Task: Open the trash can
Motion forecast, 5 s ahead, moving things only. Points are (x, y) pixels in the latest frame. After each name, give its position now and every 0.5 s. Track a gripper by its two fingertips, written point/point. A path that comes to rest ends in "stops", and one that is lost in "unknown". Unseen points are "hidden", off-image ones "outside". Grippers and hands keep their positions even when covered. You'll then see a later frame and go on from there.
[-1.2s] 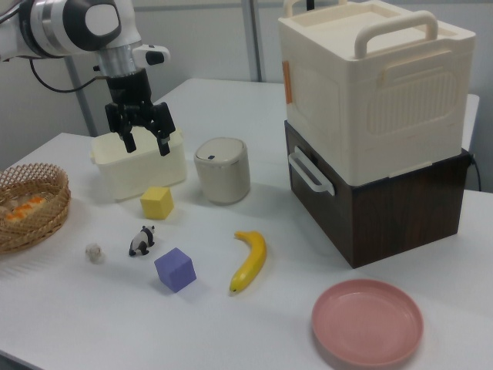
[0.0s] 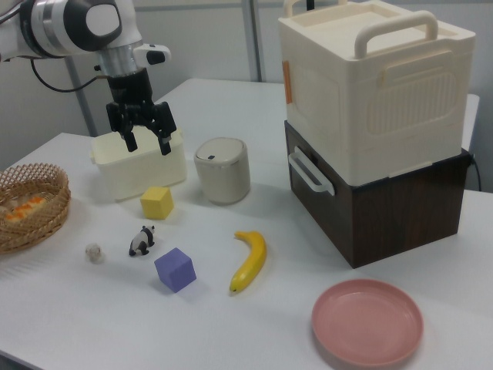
beige trash can lid: (220, 150) (220, 150) (220, 150) (220, 150) (220, 150) (220, 150) (220, 150) (220, 147) (221, 141) (223, 133) (224, 125)
black robot gripper: (132, 150)/(166, 153) (141, 156)/(174, 161) (150, 163)/(182, 169) (163, 163)/(190, 168) (183, 152)/(200, 156) (203, 140)/(210, 143) (208, 149)/(213, 152) (209, 147)/(214, 150) (192, 144)/(204, 148) (165, 143)/(188, 150) (139, 143)/(172, 151)

